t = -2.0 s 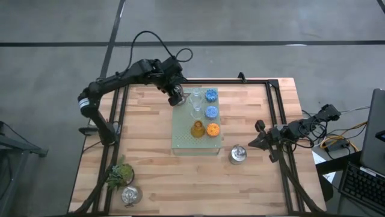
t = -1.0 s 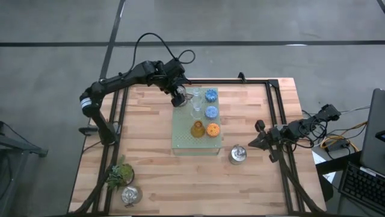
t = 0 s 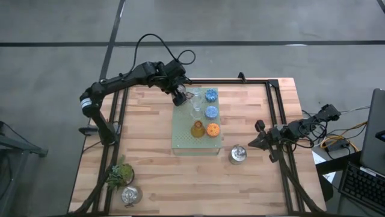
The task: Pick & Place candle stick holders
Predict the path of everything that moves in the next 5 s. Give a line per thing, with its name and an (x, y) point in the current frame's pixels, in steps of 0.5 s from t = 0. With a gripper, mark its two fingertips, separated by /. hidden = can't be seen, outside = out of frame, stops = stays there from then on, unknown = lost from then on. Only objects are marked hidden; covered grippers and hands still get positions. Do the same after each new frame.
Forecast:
robot's left gripper: (176, 85)/(183, 97) (175, 85)/(182, 98) (179, 89)/(185, 102) (180, 89)/(185, 102) (180, 88)/(186, 101) (183, 85)/(188, 99) (177, 79)/(183, 94) (167, 92)/(169, 110) (160, 118)/(158, 132) (155, 125)/(155, 127) (150, 130)/(150, 130)

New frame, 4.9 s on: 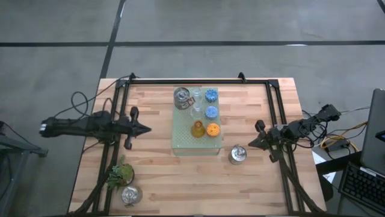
robot's right gripper: (248, 145)/(248, 145) (248, 145)/(248, 145) (248, 145)/(248, 145) (248, 145)/(248, 145) (248, 145)/(248, 145) (248, 145)/(248, 145) (248, 141)/(248, 141) (256, 126)/(256, 126) (243, 134)/(243, 133) (241, 142)/(241, 141) (237, 151)/(243, 141)

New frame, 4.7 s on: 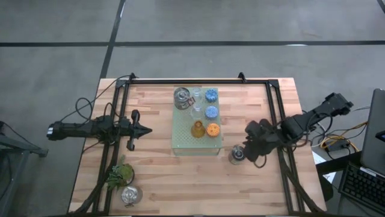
robot's right gripper: (243, 143)/(245, 139) (238, 152)/(246, 139) (236, 157)/(243, 142) (236, 160)/(241, 145) (237, 162)/(240, 147) (234, 165)/(237, 150) (233, 167)/(237, 154) (227, 171)/(230, 158) (216, 181)/(219, 166) (202, 189)/(203, 174) (189, 191)/(189, 174)

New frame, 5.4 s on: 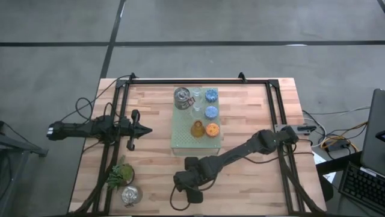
robot's right gripper: (188, 191)/(187, 175) (187, 192)/(185, 176) (188, 193)/(186, 176) (188, 194)/(185, 177) (189, 193)/(186, 177) (192, 196)/(187, 180) (185, 192)/(180, 175) (179, 191)/(173, 172) (196, 183)/(189, 162) (234, 160)/(227, 140) (243, 150)/(236, 132)

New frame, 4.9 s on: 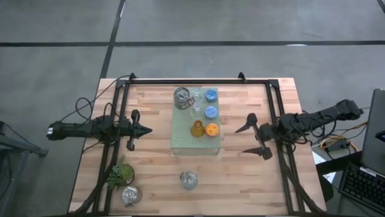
robot's left gripper: (152, 131)/(152, 131) (152, 131)/(152, 131) (152, 131)/(152, 131) (152, 131)/(152, 131) (152, 131)/(152, 131) (152, 131)/(152, 131) (152, 130)/(152, 130) (148, 126)/(148, 126) (143, 129)/(143, 129) (163, 144)/(162, 147) (180, 155)/(175, 172)
robot's right gripper: (242, 151)/(235, 133) (248, 143)/(243, 126) (246, 142)/(241, 125) stops

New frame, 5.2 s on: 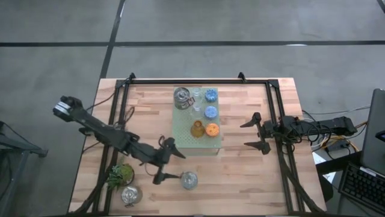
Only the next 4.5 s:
glass candle holder with metal lid: (189, 180) (189, 180) (189, 180) (189, 180) (189, 180) (187, 183) (180, 182) (175, 156) (177, 128) (180, 118)
robot's left gripper: (185, 158)/(180, 177) (192, 166)/(187, 184) (195, 173)/(190, 190) (194, 173)/(190, 190) (196, 174)/(192, 191) (195, 176)/(191, 192) (189, 175)/(183, 192) (178, 146)/(177, 164) (179, 116)/(183, 131) (180, 105)/(186, 118)

